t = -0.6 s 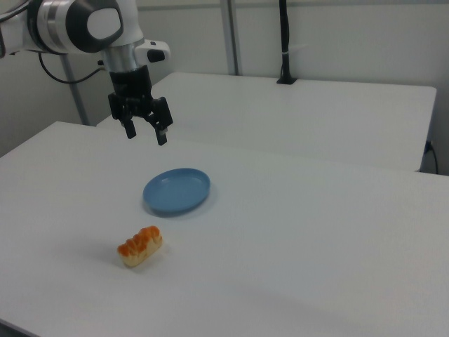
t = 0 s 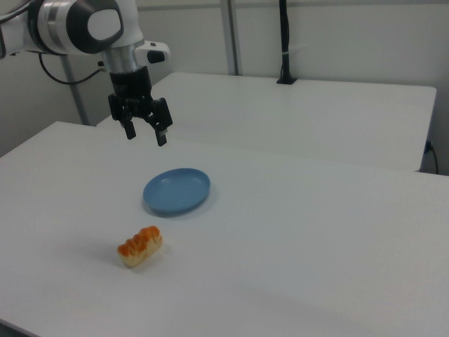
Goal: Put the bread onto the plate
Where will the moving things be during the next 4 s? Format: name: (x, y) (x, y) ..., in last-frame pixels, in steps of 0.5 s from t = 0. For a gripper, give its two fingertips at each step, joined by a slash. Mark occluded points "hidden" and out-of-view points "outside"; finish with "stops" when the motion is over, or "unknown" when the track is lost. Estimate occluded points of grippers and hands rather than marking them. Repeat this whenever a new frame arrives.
golden bread loaf: (140, 246) (140, 246) (140, 246) (144, 234) (151, 206) (158, 178) (168, 175) (180, 187) (180, 187)
gripper: (163, 144)/(135, 139) (160, 153)/(131, 147) (147, 205)/(119, 199) (155, 248)/(129, 242) (145, 245)/(134, 242) (153, 175)/(142, 173) (188, 176)/(177, 174) (191, 190)/(168, 186) (182, 152)/(157, 147)

